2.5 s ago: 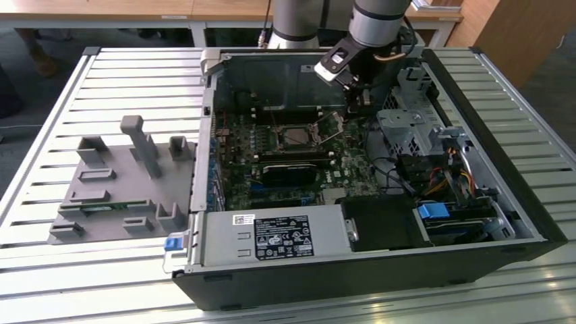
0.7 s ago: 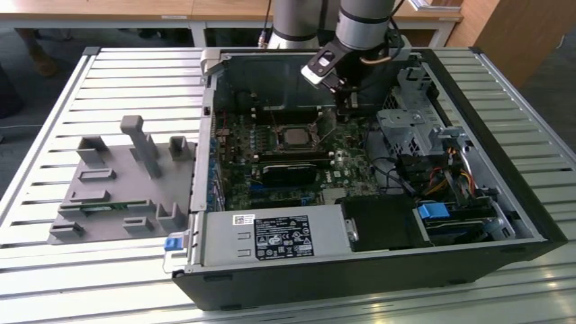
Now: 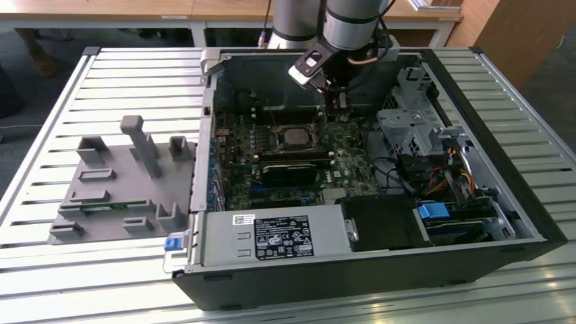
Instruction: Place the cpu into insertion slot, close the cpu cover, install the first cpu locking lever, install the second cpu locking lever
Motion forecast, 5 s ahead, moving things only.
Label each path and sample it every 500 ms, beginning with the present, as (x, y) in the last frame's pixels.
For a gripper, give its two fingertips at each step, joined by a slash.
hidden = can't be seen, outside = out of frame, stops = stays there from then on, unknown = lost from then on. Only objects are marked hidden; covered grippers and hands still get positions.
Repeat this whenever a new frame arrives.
metal CPU socket cover: (317, 122) (312, 123) (307, 125) (303, 129) (299, 133) stops
gripper: (335, 132)/(335, 131) (328, 133)/(327, 132) (322, 134)/(322, 133) (318, 135)/(318, 134) (315, 135)/(315, 135) (311, 136)/(311, 135) (308, 136)/(308, 136) stops

